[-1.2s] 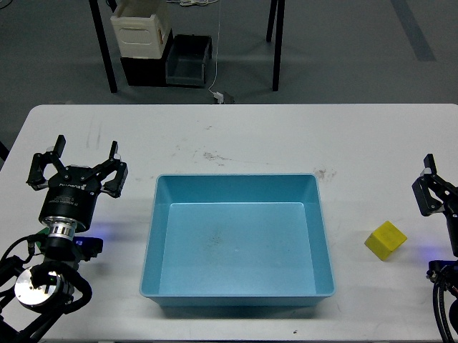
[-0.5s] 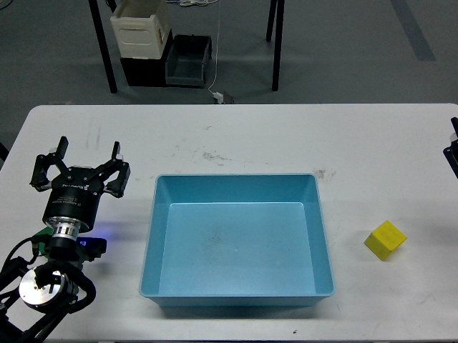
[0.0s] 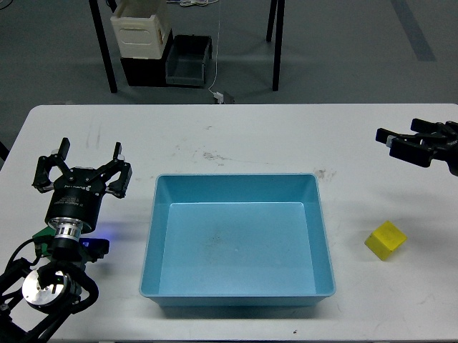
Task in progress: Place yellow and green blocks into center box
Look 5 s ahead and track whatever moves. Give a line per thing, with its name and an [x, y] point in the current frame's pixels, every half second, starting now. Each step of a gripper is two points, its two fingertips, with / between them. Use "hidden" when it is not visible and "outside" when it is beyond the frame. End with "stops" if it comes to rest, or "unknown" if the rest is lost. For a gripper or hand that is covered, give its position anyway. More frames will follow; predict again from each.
yellow block: [386, 240] [386, 240] [386, 240] [386, 240] [385, 241] [366, 235] [304, 214] [251, 206] [231, 253] [230, 257] [230, 257]
robot's left gripper: [71, 139]/[119, 144] [74, 140]/[122, 144] [74, 142]/[122, 145] [76, 144]/[123, 147] [76, 147]/[123, 149] [73, 147]/[119, 149] [44, 132]/[94, 136] outside/[22, 120] outside [37, 163]/[5, 154] [33, 234]/[5, 204]
robot's right gripper: [383, 122]/[415, 119] [416, 217]/[444, 195] [390, 237]/[413, 210] [382, 241]/[404, 216] [380, 253]/[398, 231] [372, 238]/[378, 232] [309, 116]/[315, 108] [243, 208]/[246, 195] [236, 248]/[247, 212] [279, 143]/[301, 119] [407, 48]/[423, 57]

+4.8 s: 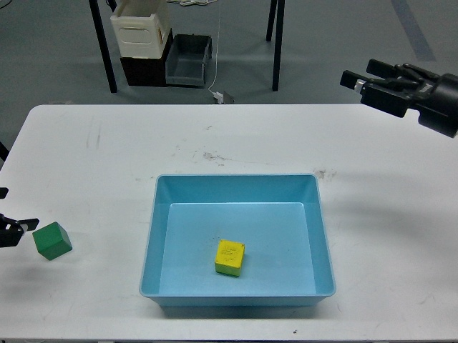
yellow block: [230, 257] [230, 257] [230, 257] [230, 257] [230, 257] [230, 257] [230, 257] [230, 257] [245, 279] stops
green block: [52, 240] [52, 240] [52, 240] [52, 240] [78, 216] [113, 183] [168, 174] [210, 215] [232, 227] stops
robot's left gripper: [31, 215]/[1, 187] [44, 243]/[17, 214] [62, 238]/[36, 212] [70, 241]/[51, 221] [64, 234]/[54, 224] [89, 162]/[80, 150] [189, 169]/[183, 153] [236, 230]/[232, 209] [234, 228]/[224, 190] [275, 91]/[258, 97] [89, 42]/[125, 81]
robot's right gripper: [350, 72]/[374, 63] [438, 67]/[448, 83] [439, 78]/[450, 95] [440, 85]/[451, 101] [442, 83]/[453, 99] [446, 90]/outside [448, 118]/outside [440, 122]/[452, 139] [440, 122]/[453, 139] [411, 89]/[404, 114] [421, 72]/[372, 102]

